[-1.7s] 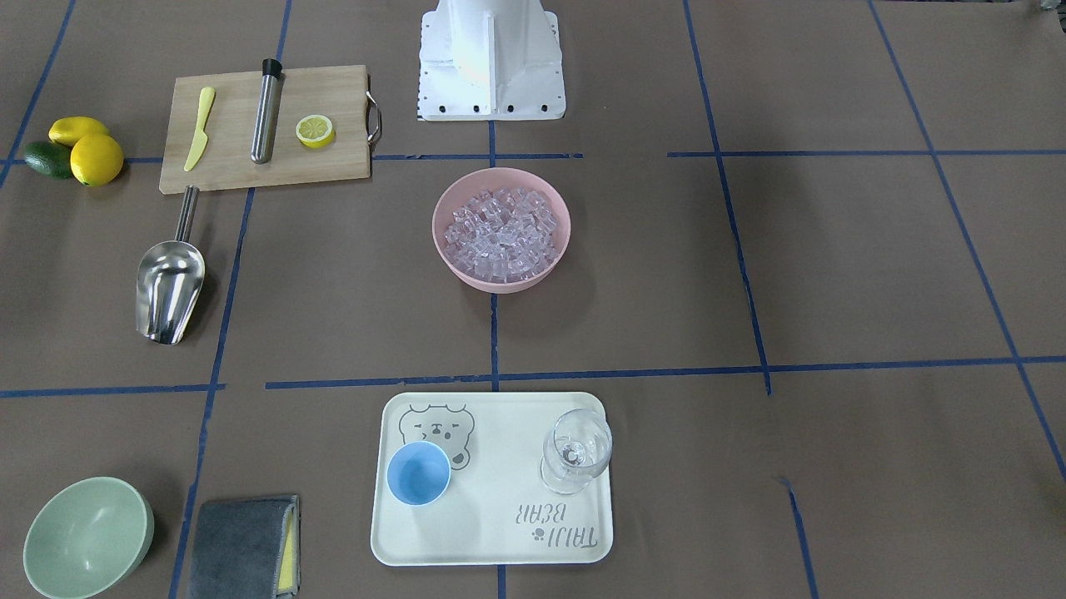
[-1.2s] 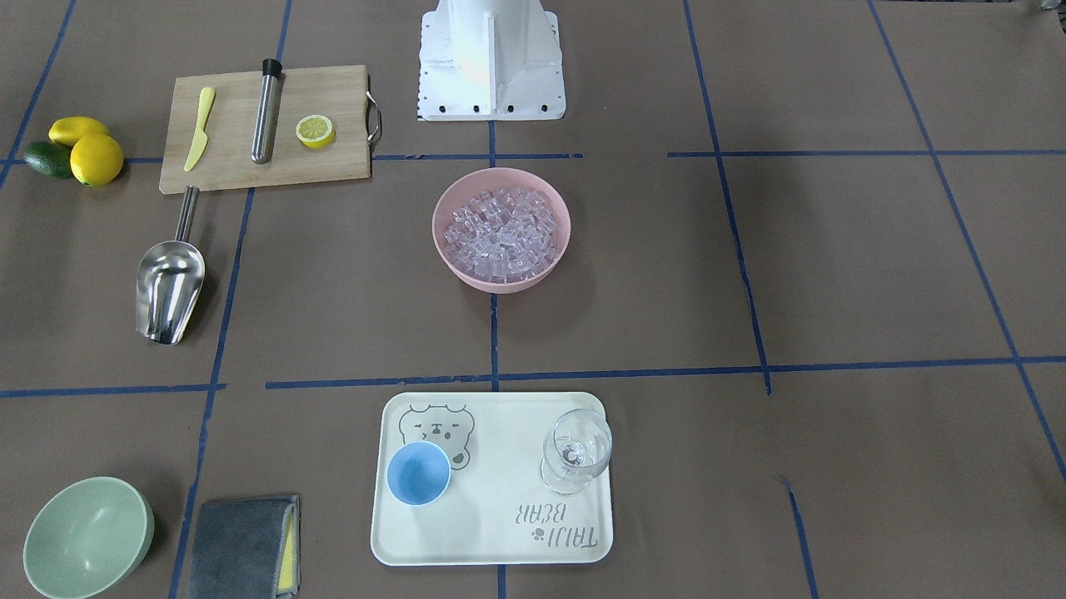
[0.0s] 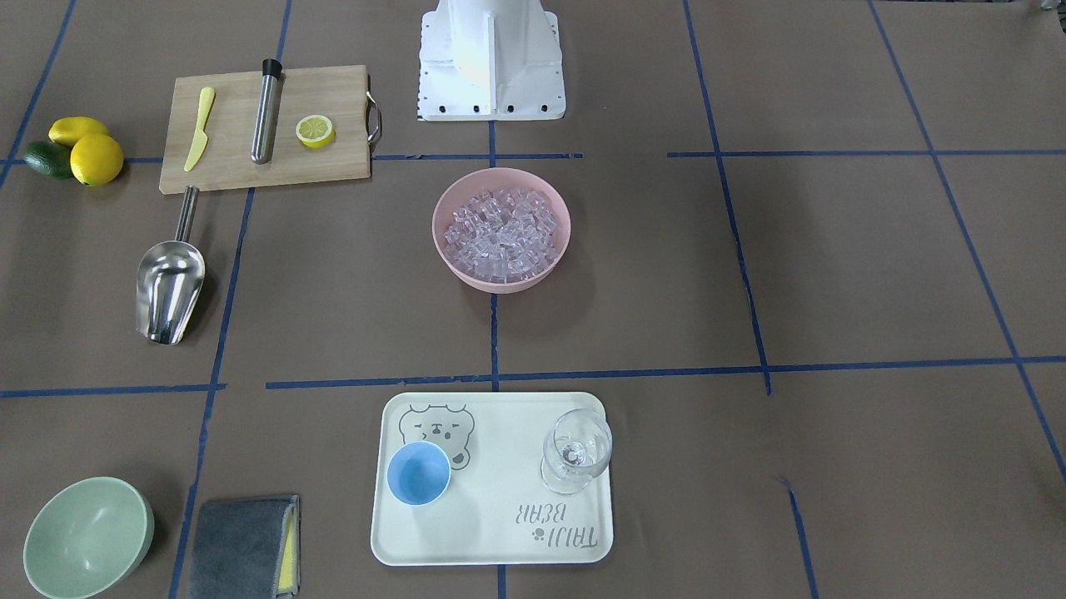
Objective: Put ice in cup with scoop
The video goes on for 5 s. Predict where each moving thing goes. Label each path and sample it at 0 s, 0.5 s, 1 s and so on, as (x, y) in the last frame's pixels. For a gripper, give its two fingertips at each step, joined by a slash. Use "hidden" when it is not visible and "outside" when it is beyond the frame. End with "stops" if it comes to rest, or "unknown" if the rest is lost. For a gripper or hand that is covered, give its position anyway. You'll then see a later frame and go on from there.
robot's left gripper: outside (960, 312)/(902, 262) (789, 292)/(756, 236) (658, 262)/(641, 211) (575, 233)/(569, 184) (564, 242)/(557, 195) (583, 271)/(573, 226) (575, 268)/(567, 222) (570, 266)/(560, 218) stops
robot's right gripper: outside outside outside outside outside (39, 219)/outside (61, 205)/outside (96, 201)/(30, 208) (136, 205)/(74, 206) (193, 210)/(137, 209) (215, 213)/(176, 213)

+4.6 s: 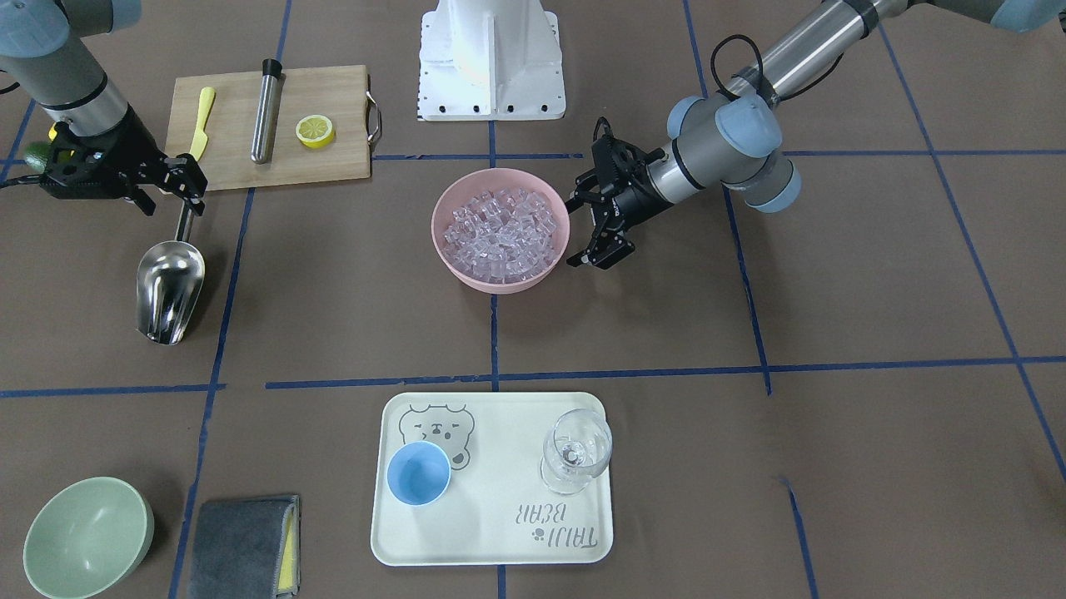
metal scoop: (172, 280) (177, 277) (182, 275) (187, 273) (189, 273) (191, 273) (208, 271) (227, 268) (247, 265) (309, 229) (360, 196)
robot's right gripper: (202, 210)/(149, 210) (214, 212)/(177, 213) (205, 209)/(192, 209) (209, 205)/(196, 205) (215, 204)/(197, 204) (222, 203)/(192, 204) (205, 211)/(192, 212) (202, 222)/(188, 226) (230, 212)/(216, 216) (255, 176)/(243, 182) (314, 121)/(302, 128)

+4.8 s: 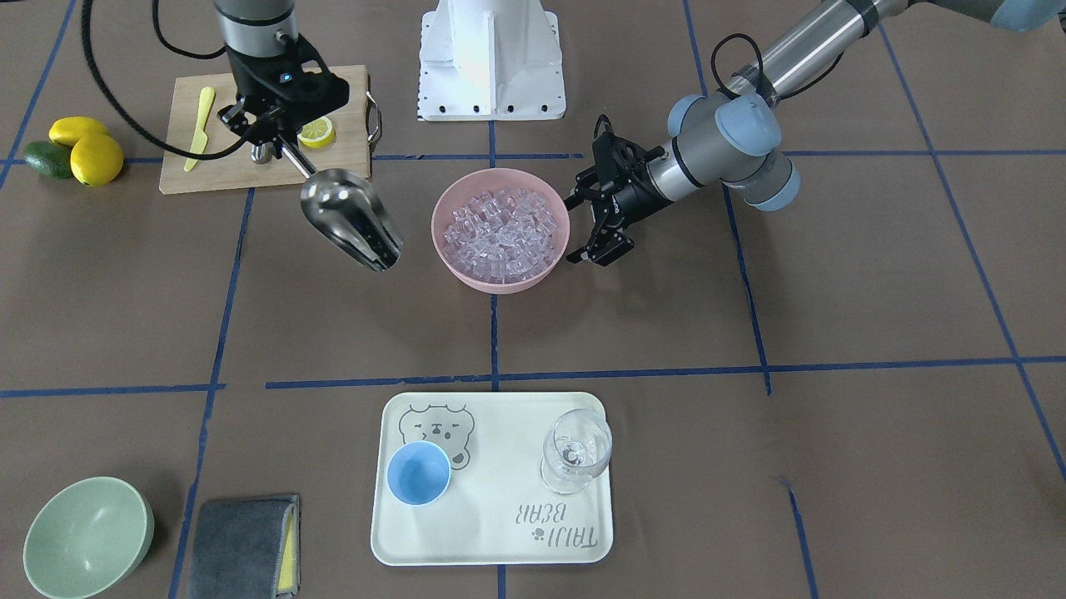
metal scoop: (341, 210) (380, 182) (406, 172) (423, 176) (436, 186) (448, 198) (457, 207) (459, 210) stops
clear ice cube: hidden hidden hidden hidden hidden hidden hidden hidden (564, 281) (560, 341) (560, 354)
robot's right gripper: (291, 148)/(278, 155) (322, 110)/(311, 118) (325, 107)/(317, 116) (353, 110)/(345, 118) (367, 111)/(359, 119) (389, 130)/(382, 139) (402, 148)/(395, 157) (409, 166)/(402, 175) (393, 164)/(387, 173) (395, 166)/(389, 174) (404, 173)/(398, 181)

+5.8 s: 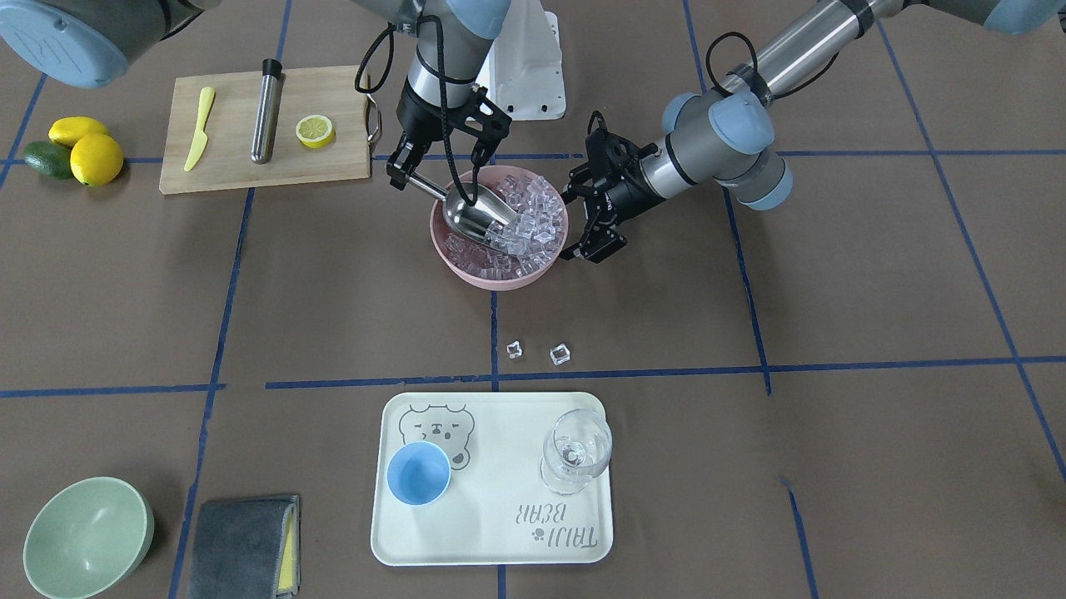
metal scoop: (473, 210) (475, 210) (476, 211) (477, 212) (473, 215) (468, 218) (454, 233) (423, 272) (383, 343) (346, 409) (344, 409)
robot's right gripper: (403, 177)/(397, 186) (404, 181)/(398, 190) (405, 179)/(399, 188) (406, 182)/(400, 191) (404, 175)/(398, 184) (398, 180)/(391, 189) (385, 191)/(375, 200) (359, 220)/(347, 229) (329, 279)/(314, 288) (289, 329)/(274, 338) (281, 332)/(266, 342)

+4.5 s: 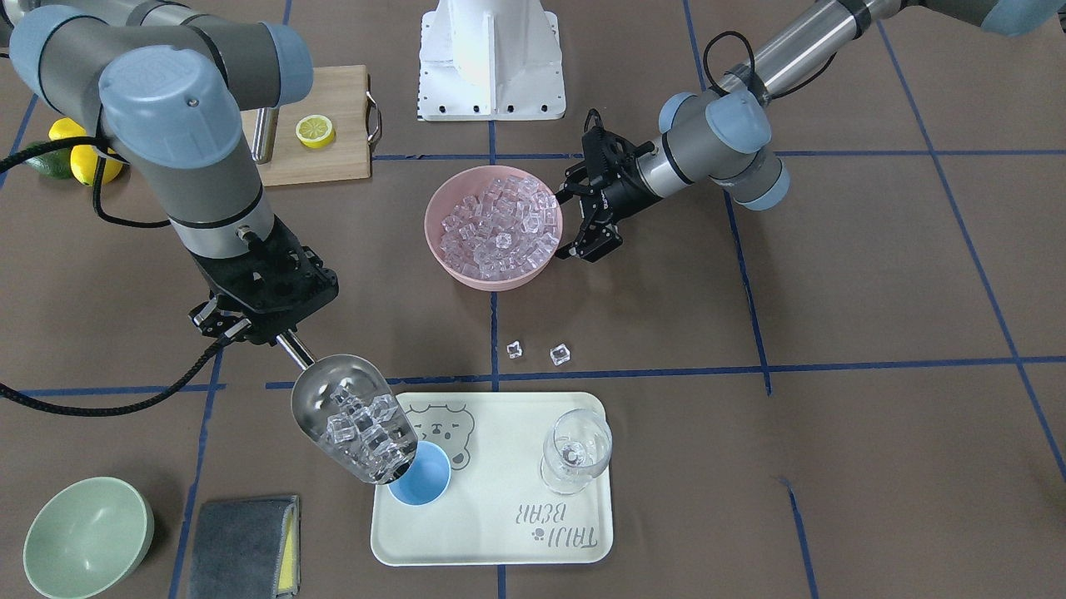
metal scoop: (346, 409) (344, 409) (341, 408) (340, 408) (340, 408) (340, 408) (322, 401) (288, 388) (246, 365) (177, 305) (124, 260)
robot's right gripper: (290, 327)/(275, 337) (282, 332)/(267, 342) (275, 314)/(261, 325) (271, 319)/(256, 331) (270, 318)/(256, 329) (266, 315)/(251, 327) (262, 313)/(246, 325) (250, 297)/(232, 308) (213, 253)/(193, 260) (164, 187)/(145, 191) (148, 164)/(131, 165)

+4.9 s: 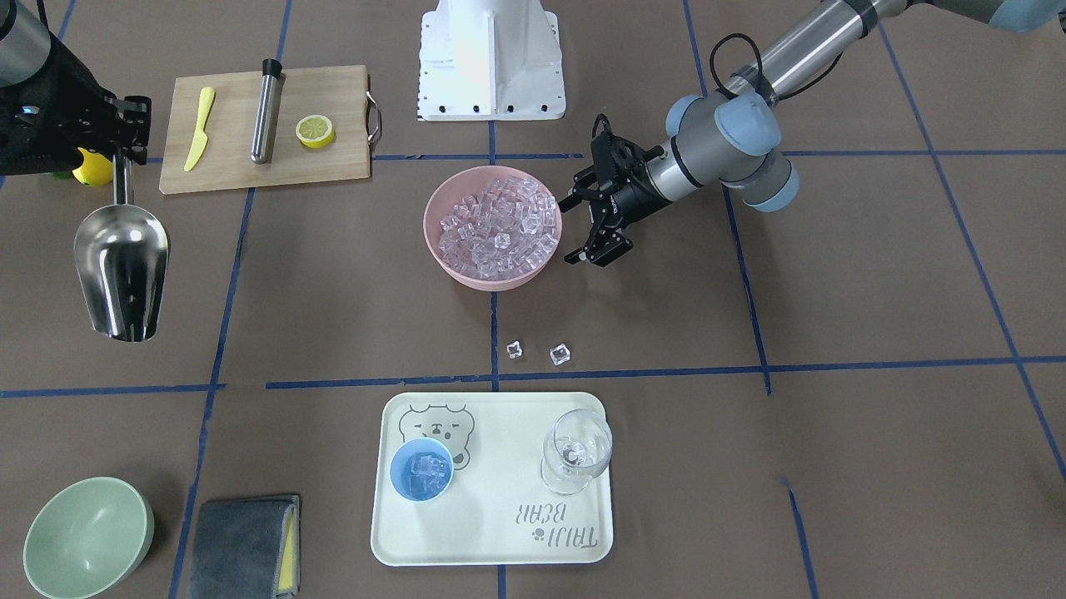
metal scoop: (122, 258) (131, 269) (144, 279) (162, 283) stops
robot's left gripper: (566, 262)/(557, 215) (566, 262)/(558, 215) (566, 262)/(557, 215) (565, 262)/(556, 215) (565, 262)/(556, 215) (565, 262)/(556, 214) (568, 263)/(559, 216) (587, 280)/(574, 232) (651, 321)/(625, 271) (801, 385)/(751, 336) outside/(986, 324)
robot's right gripper: (144, 159)/(126, 160) (160, 185)/(145, 185) (178, 206)/(164, 206) (190, 212)/(177, 212) (191, 215)/(176, 215) (205, 219)/(154, 221) (97, 235)/(26, 246) outside outside outside outside

